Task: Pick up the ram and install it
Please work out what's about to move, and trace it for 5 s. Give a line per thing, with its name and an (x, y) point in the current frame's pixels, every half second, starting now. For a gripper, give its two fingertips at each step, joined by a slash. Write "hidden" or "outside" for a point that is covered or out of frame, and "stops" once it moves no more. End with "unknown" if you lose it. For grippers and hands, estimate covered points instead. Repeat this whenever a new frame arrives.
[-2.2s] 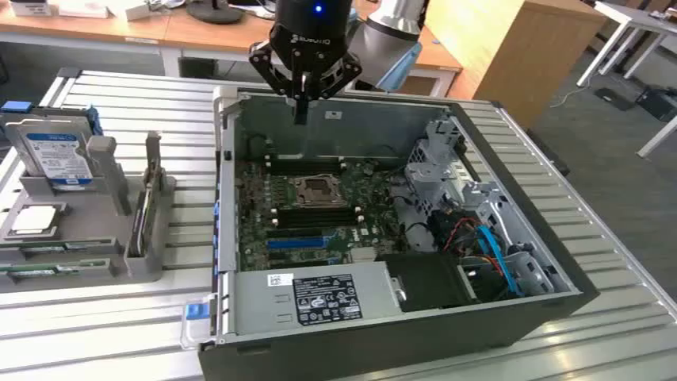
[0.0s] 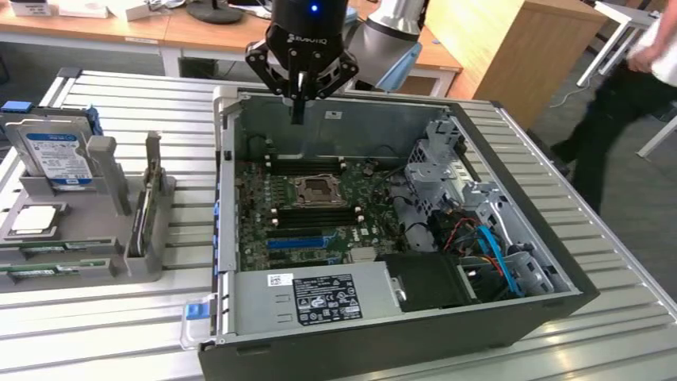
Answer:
black Robotiq gripper: (294, 124)/(299, 124) (287, 123)/(292, 123) (280, 123)/(285, 123) (273, 123)/(278, 123) (264, 123)/(269, 123) (258, 123)/(263, 123) (251, 122)/(256, 122) (242, 122)/(248, 122) (232, 121)/(238, 121) (223, 121)/(228, 121) (214, 121)/(220, 121)

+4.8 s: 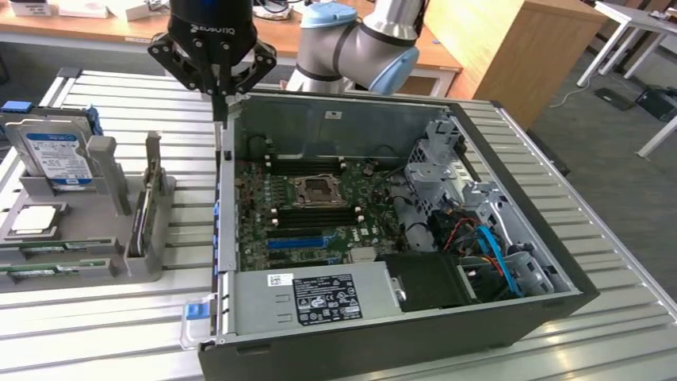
black Robotiq gripper: (218, 121)/(223, 121) (208, 121)/(214, 121) (199, 120)/(205, 120) (190, 120)/(197, 120) (182, 120)/(188, 120) (171, 119)/(177, 119) (158, 119)/(164, 119) (146, 119)/(153, 119) (134, 118)/(141, 118) (122, 117)/(129, 117) (110, 117)/(117, 117)

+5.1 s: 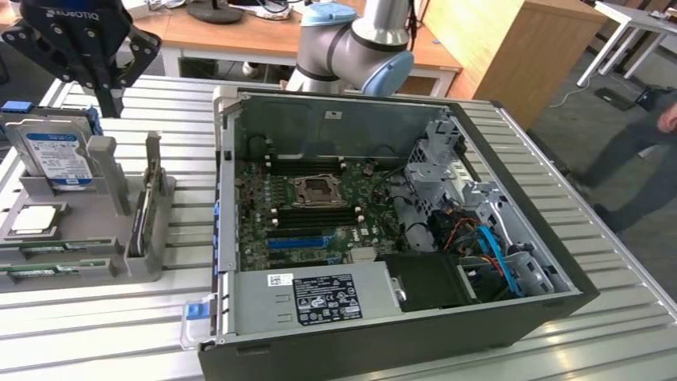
black Robotiq gripper: (108, 117)/(114, 117) (97, 116)/(103, 116) (86, 116)/(92, 116) (75, 116)/(81, 116) (65, 116)/(71, 116) (55, 115)/(61, 115) (46, 115)/(52, 115) (37, 115)/(43, 115) (28, 115)/(35, 115) (23, 114)/(30, 114) (21, 114)/(27, 114)

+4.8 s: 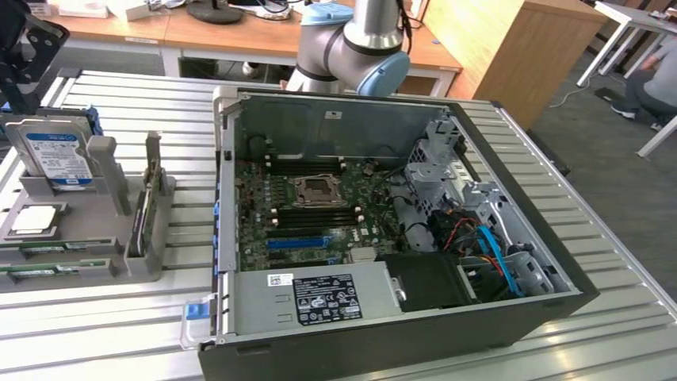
black Robotiq gripper: (21, 114)/(27, 114) (20, 114)/(27, 114) (19, 116)/(26, 116) (18, 119)/(24, 119) (16, 122)/(22, 122) stops

